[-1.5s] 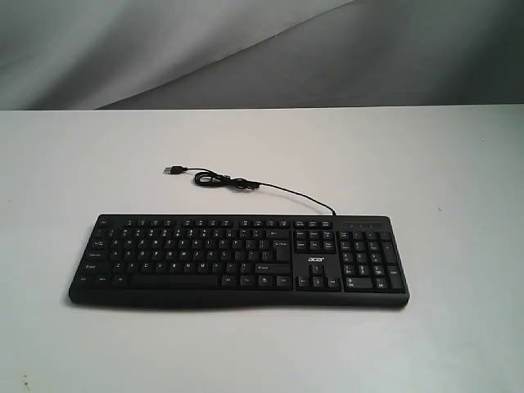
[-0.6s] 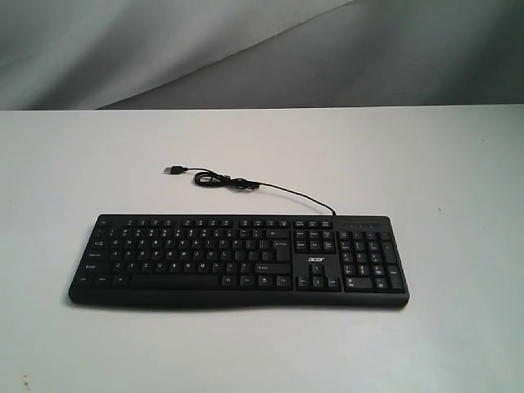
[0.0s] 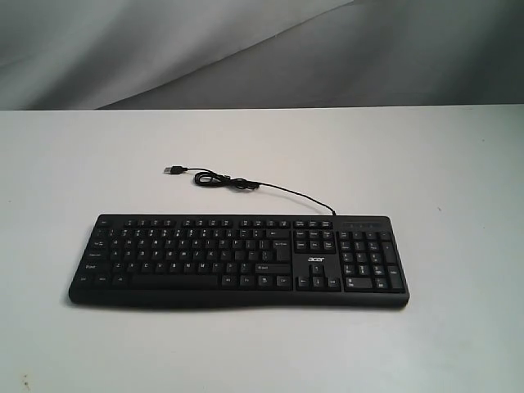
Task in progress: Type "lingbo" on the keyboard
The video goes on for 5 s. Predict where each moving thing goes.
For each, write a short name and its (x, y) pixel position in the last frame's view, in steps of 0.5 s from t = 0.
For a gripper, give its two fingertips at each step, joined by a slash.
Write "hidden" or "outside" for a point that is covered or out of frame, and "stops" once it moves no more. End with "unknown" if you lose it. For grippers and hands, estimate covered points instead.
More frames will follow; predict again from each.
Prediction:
robot's right gripper: outside outside (470, 254)/(470, 254) (403, 191)/(403, 191) (255, 189)/(255, 189) (219, 243)/(219, 243) (202, 240)/(202, 240) (219, 244)/(219, 244) (222, 252)/(222, 252) (218, 245)/(218, 245) (219, 248)/(219, 248)

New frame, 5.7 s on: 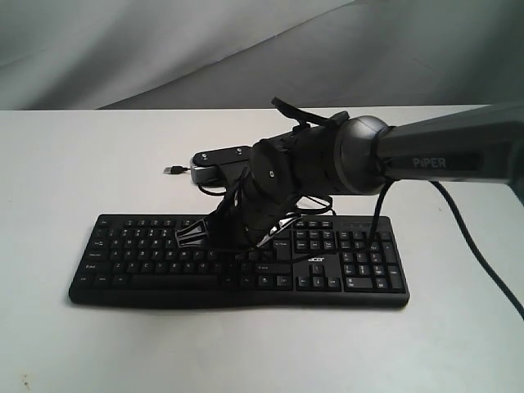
robot's right gripper: (223, 251)/(223, 251) (223, 252)/(223, 252) (223, 254)/(223, 254) (215, 232)/(215, 232) (204, 232)/(204, 232) (207, 240)/(207, 240) (208, 243)/(208, 243) (208, 245)/(208, 245) (198, 241)/(198, 241) (183, 256)/(183, 256) (182, 253)/(182, 253)

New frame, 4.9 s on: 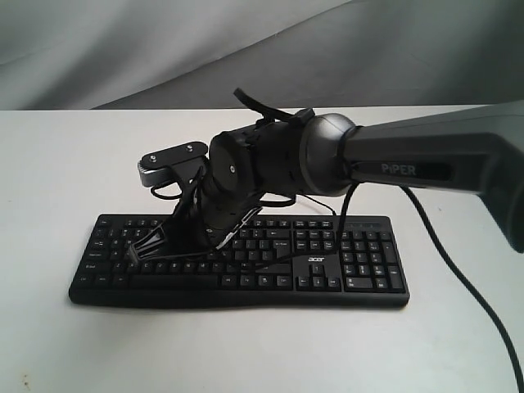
robot's right gripper: (182, 253)/(182, 253) (185, 262)/(185, 262) (187, 268)/(187, 268) (176, 241)/(176, 241) (166, 226)/(166, 226) (168, 244)/(168, 244) (164, 246)/(164, 246) (168, 247)/(168, 247) (168, 247)/(168, 247) (169, 250)/(169, 250) (168, 253)/(168, 253)

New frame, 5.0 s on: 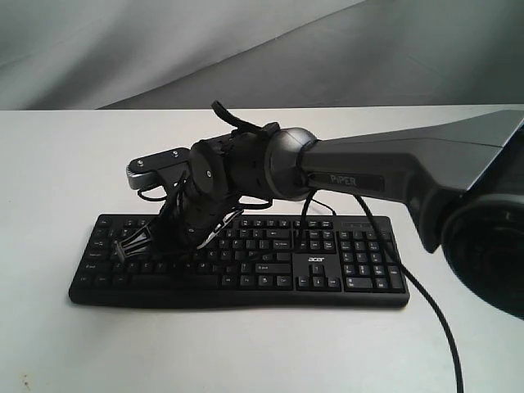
robot's right gripper: (168, 253)/(168, 253) (166, 245)/(166, 245) (169, 252)/(169, 252) (167, 258)/(167, 258) (170, 251)/(170, 251) (168, 258)/(168, 258) (170, 265)/(170, 265) (169, 264)/(169, 264) (169, 265)/(169, 265) (170, 265)/(170, 265) (168, 255)/(168, 255)

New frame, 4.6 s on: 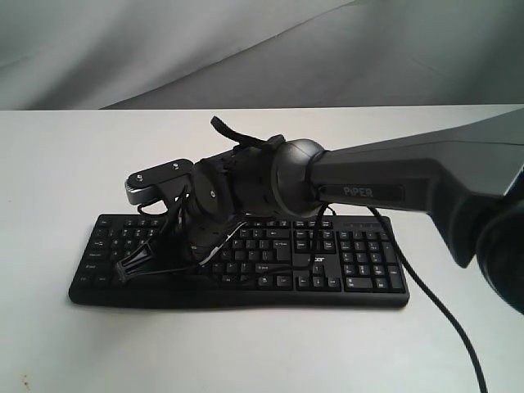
robot's right gripper: (170, 265)/(170, 265) (167, 238)/(167, 238) (213, 214)/(213, 214) (225, 224)/(225, 224) (218, 237)/(218, 237) (220, 237)/(220, 237) (221, 236)/(221, 236) (223, 242)/(223, 242) (218, 221)/(218, 221) (217, 218)/(217, 218) (228, 180)/(228, 180)

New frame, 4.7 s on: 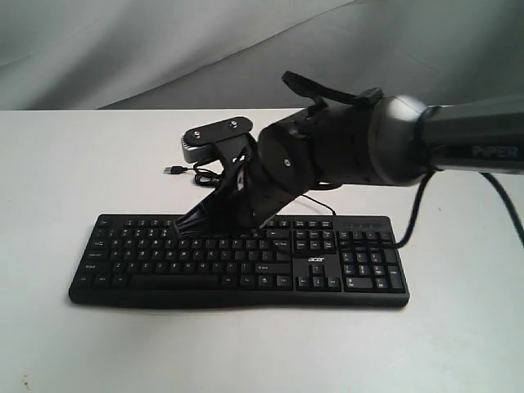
robot's right gripper: (221, 227)/(221, 227) (240, 120)/(240, 120) (288, 37)/(288, 37) (330, 69)/(330, 69) outside outside outside outside outside stops

